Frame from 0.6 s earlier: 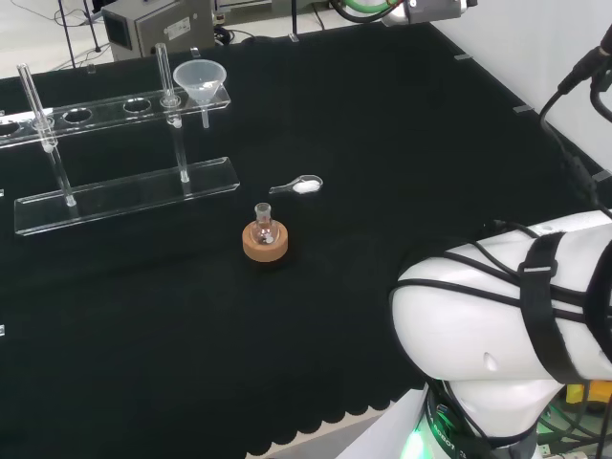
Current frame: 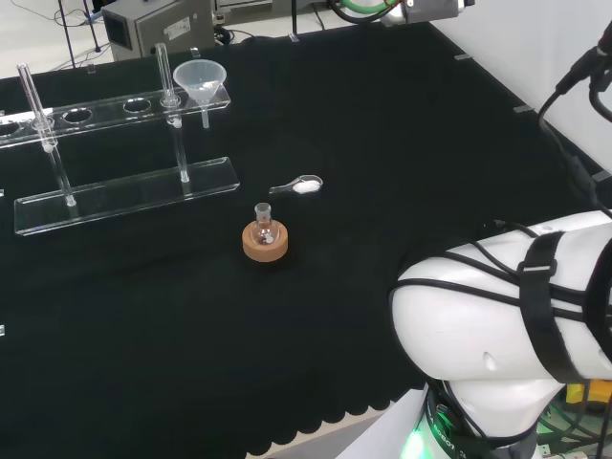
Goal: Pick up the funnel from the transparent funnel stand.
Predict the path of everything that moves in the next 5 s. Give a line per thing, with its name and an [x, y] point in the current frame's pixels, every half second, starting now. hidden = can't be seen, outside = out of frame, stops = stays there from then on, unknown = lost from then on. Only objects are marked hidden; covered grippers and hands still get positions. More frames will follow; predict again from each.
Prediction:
robot's hand: outside outside outside outside outside [229, 6] [221, 24] [210, 42] [195, 54] [186, 57] [186, 66]

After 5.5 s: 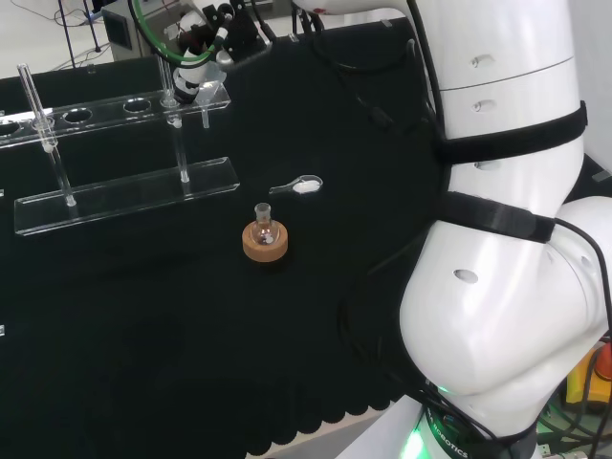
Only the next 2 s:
robot's hand: [185, 71] [186, 74] [188, 79] [199, 78] [202, 82]

